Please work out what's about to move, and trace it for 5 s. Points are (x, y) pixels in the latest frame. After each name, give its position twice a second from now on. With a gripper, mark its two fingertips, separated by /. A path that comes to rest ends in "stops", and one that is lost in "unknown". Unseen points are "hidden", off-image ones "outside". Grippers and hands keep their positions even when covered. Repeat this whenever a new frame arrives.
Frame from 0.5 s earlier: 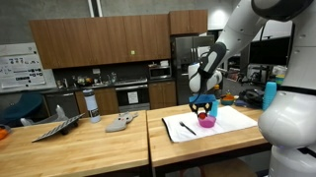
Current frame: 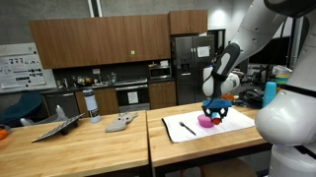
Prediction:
small red toy fruit: (216, 121) (207, 114) (198, 107) (199, 109) (200, 112) (200, 116) (202, 117) (203, 117) (203, 117) (203, 119) (203, 121)
gripper: (220, 123)/(212, 123) (214, 114)/(206, 114) (202, 108)/(195, 108) (203, 111)/(196, 110) (204, 113)/(197, 113) (203, 117)/(196, 117) (205, 119)/(198, 118) (207, 118)/(200, 117) (207, 118)/(200, 117) (207, 118)/(196, 117) (207, 118)/(195, 117)

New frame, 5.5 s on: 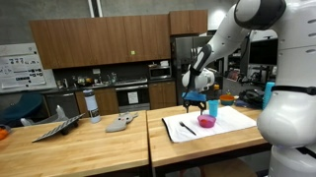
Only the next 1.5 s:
gripper: (201, 115)/(188, 113) (193, 95)/(182, 96) (191, 93)/(179, 94) (183, 98)/(172, 97)

